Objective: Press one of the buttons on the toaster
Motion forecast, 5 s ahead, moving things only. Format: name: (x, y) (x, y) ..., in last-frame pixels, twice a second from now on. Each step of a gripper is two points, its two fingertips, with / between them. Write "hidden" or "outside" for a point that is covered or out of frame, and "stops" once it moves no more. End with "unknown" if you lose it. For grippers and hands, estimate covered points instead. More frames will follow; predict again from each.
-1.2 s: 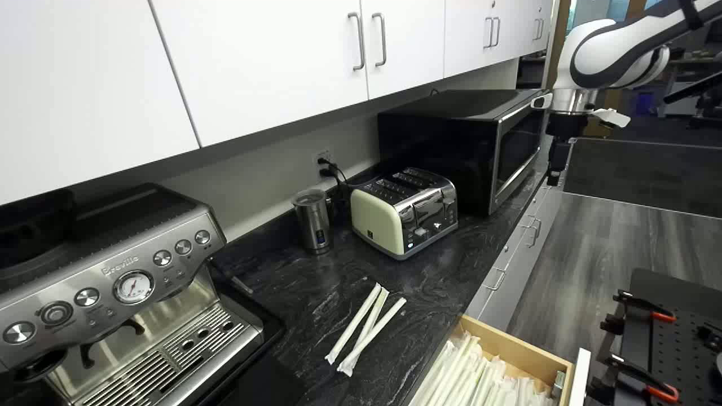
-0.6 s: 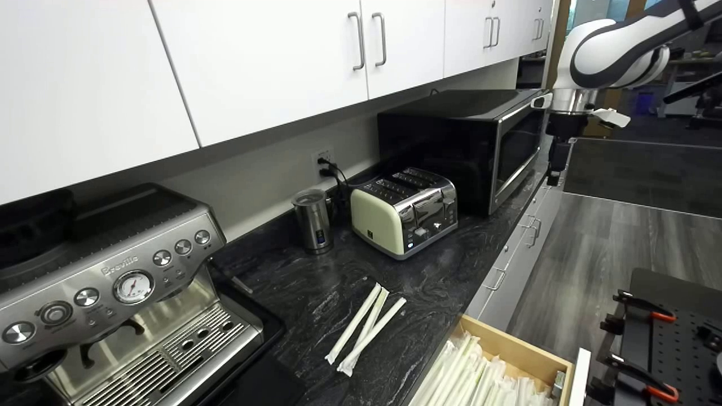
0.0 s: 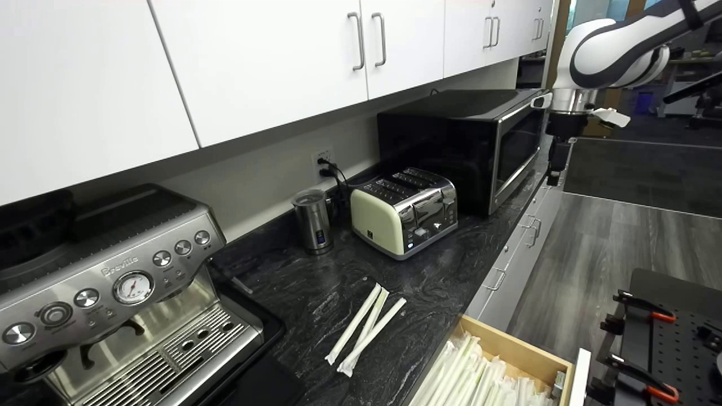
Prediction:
gripper: (550, 176)/(552, 185) (551, 182)/(542, 191) (540, 203)/(530, 217) (523, 208)/(516, 225) (515, 206)/(504, 220) (455, 208)/(449, 213) (439, 225)/(439, 225) (436, 234)/(435, 234) (431, 240)/(431, 240) (419, 245)/(419, 245) (418, 246)/(417, 246)

